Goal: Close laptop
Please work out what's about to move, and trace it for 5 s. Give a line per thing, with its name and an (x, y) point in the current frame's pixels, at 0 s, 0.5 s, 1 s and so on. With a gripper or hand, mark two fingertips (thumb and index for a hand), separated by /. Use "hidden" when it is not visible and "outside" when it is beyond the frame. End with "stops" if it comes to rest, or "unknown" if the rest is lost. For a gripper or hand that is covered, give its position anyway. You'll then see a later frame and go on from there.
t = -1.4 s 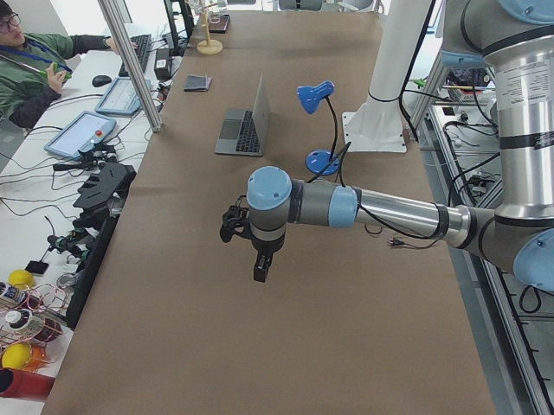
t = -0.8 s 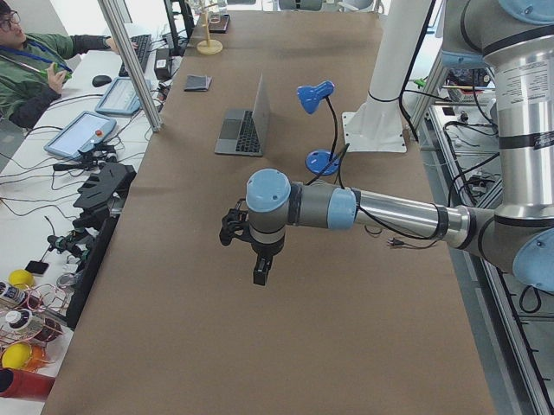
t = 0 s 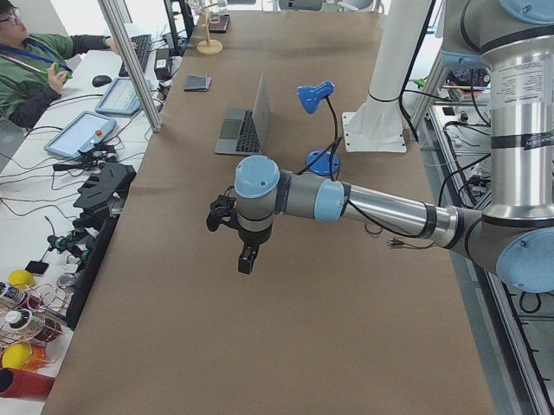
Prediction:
left gripper: (244, 273)/(246, 270) (228, 261)/(229, 258) (213, 249)/(211, 246) (214, 228)/(212, 225) (230, 200)/(229, 196) (242, 176)/(241, 173) (254, 152)/(253, 149) (265, 130)/(264, 127) (262, 120)/(262, 118) (257, 118)/(256, 115) (251, 119)/(250, 116)
right gripper: outside outside outside outside (281, 30)/(285, 31) (283, 46)/(286, 46) (285, 62)/(288, 62) (285, 77)/(287, 76) (277, 79)/(280, 79) (270, 80)/(273, 80) (263, 80)/(266, 80)
hand on the right: (119, 53)/(137, 46) (119, 53)/(137, 46) (119, 53)/(137, 46) (119, 53)/(137, 46) (110, 47)/(126, 40) (88, 30)/(96, 26) (65, 14)/(66, 11) (41, 6)/(35, 3) (40, 5)/(34, 1) outside outside

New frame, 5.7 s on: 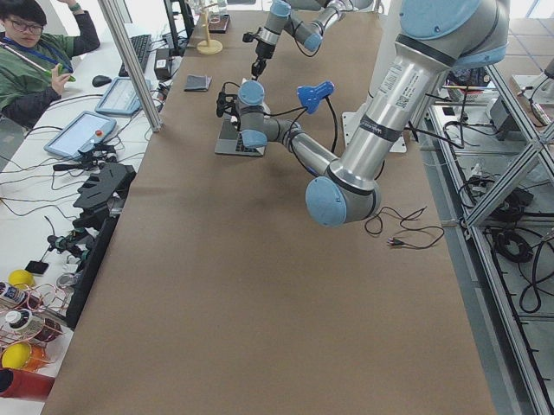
left gripper: (241, 121)/(240, 118) (233, 132)/(232, 130) (224, 143)/(224, 141) (218, 151)/(218, 148) (212, 156)/(212, 153) (206, 162)/(207, 159) (212, 204)/(213, 200) (223, 262)/(224, 258) (234, 311)/(234, 307) (244, 318)/(244, 314) (254, 324)/(254, 320)
right gripper: (253, 80)/(256, 80) (244, 84)/(248, 85) (236, 89)/(239, 90) (237, 79)/(240, 81) (240, 66)/(243, 66) (244, 52)/(247, 52) outside outside outside outside outside
hand on the right: outside outside (41, 24)/(36, 19) (39, 21)/(34, 16) (37, 17)/(32, 12) (34, 13)/(29, 7) (34, 12)/(28, 5) (33, 11)/(27, 4) (33, 11)/(27, 3) (32, 13)/(26, 4) (31, 16)/(25, 5)

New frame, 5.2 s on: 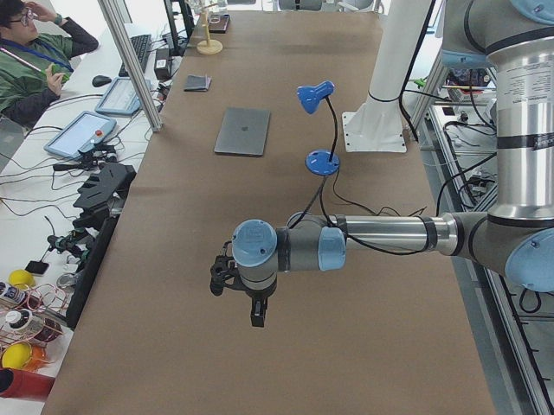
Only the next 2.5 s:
left gripper: (257, 326)/(258, 322) (261, 327)/(262, 324) (265, 328)/(266, 325) stops
hand on the right: (31, 16)/(24, 5) (31, 20)/(25, 10) (32, 23)/(26, 16) stops

